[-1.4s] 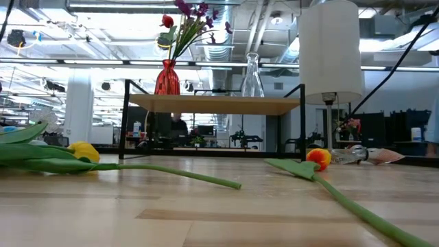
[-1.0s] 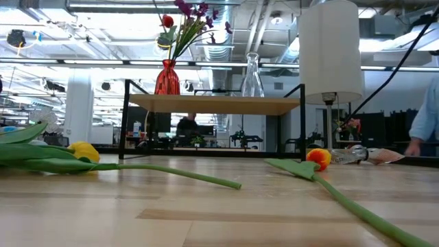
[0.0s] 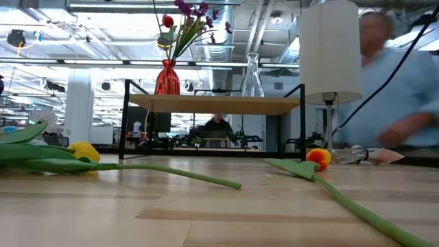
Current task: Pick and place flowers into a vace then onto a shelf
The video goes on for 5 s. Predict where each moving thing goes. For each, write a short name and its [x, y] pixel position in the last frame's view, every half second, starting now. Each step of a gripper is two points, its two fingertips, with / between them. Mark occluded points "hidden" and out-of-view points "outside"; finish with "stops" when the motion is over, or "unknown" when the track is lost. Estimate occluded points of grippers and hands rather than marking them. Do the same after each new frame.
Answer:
red tulip with long green stem: [156, 10] [159, 19] [160, 25] [159, 30] [153, 28] [146, 26] [142, 28] stops
robot's left gripper: outside [160, 9]/[160, 9] [160, 17]/[161, 17] [156, 21]/[163, 19] [145, 33]/[156, 28] [139, 15]/[149, 8] outside outside outside outside [121, 7]/outside
robot's right gripper: outside outside outside outside outside outside outside outside outside outside [333, 32]/[334, 33]

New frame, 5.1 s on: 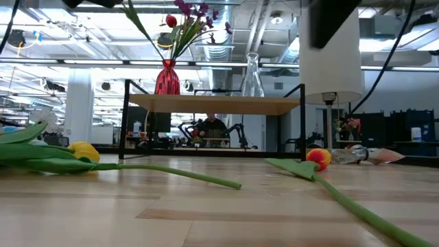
orange tulip with long green stem: [331, 187] [331, 187] [331, 187] [326, 181] [322, 175] [304, 127] hidden hidden hidden hidden hidden
robot's left gripper: [115, 6]/outside [95, 21]/outside [95, 21]/outside [94, 21]/outside [94, 22]/outside [101, 27]/[95, 5] outside outside outside outside outside
robot's right gripper: [312, 50]/[314, 50] [301, 113]/[325, 113] [297, 158]/[324, 160] [299, 182]/[325, 184] [292, 178]/[293, 178] [264, 114]/[265, 114] outside outside outside outside outside

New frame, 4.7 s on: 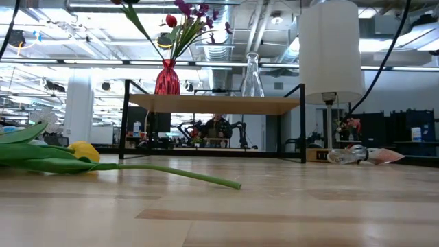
orange tulip with long green stem: hidden hidden hidden hidden hidden hidden hidden hidden [150, 5] [160, 4] [160, 7]
robot's right gripper: outside outside outside outside outside outside outside outside outside [365, 25]/[368, 30] [372, 89]/[371, 90]

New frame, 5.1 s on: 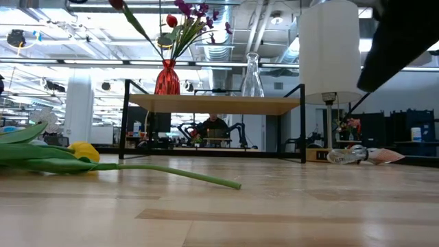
orange tulip with long green stem: [160, 8] [164, 14] [168, 21] [165, 24] [165, 25] [165, 25] [157, 25] [153, 25] [151, 26] stops
robot's left gripper: outside [166, 4]/[166, 4] [172, 21]/[172, 21] [165, 24]/[165, 24] [165, 23]/[167, 23] [162, 22]/[167, 22] [152, 13]/[164, 14] [146, 8]/[159, 10] outside outside outside
robot's right gripper: [364, 89]/[363, 90] [358, 91]/[358, 91] [358, 91]/[358, 91] [361, 92]/[361, 92] [363, 94]/[363, 94] [364, 106]/[364, 106] [363, 95]/[363, 95] [359, 90]/[359, 90] [385, 87]/[385, 87] [401, 85]/[401, 85] [419, 83]/[419, 83]

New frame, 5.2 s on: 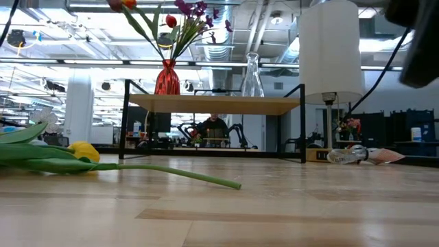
yellow tulip with green leaves: [41, 148] [41, 148] [41, 148] [41, 148] [41, 148] [41, 148] [43, 149] [48, 151] [50, 133] [51, 110] [89, 33]
leafy green flower stem: [93, 167] [93, 167] [93, 167] [93, 167] [93, 167] [93, 167] [93, 167] [95, 165] [67, 166] [31, 169] [29, 173]
blue and white tulip: [27, 149] [27, 149] [27, 149] [27, 149] [27, 149] [27, 149] [28, 149] [27, 149] [31, 154] [38, 160] [49, 160]
robot's left gripper: outside outside [21, 55]/[8, 37] [35, 61]/[19, 50] [18, 61]/outside [10, 90]/outside [3, 137]/outside outside outside outside [71, 50]/[71, 49]
robot's right gripper: [401, 85]/[401, 85] [305, 89]/[305, 89] outside outside outside/[108, 12] [121, 24]/[139, 48] [143, 39]/[162, 61] [144, 41]/[162, 63] [143, 43]/[161, 63] [145, 47]/[161, 66] [182, 79]/[196, 93]

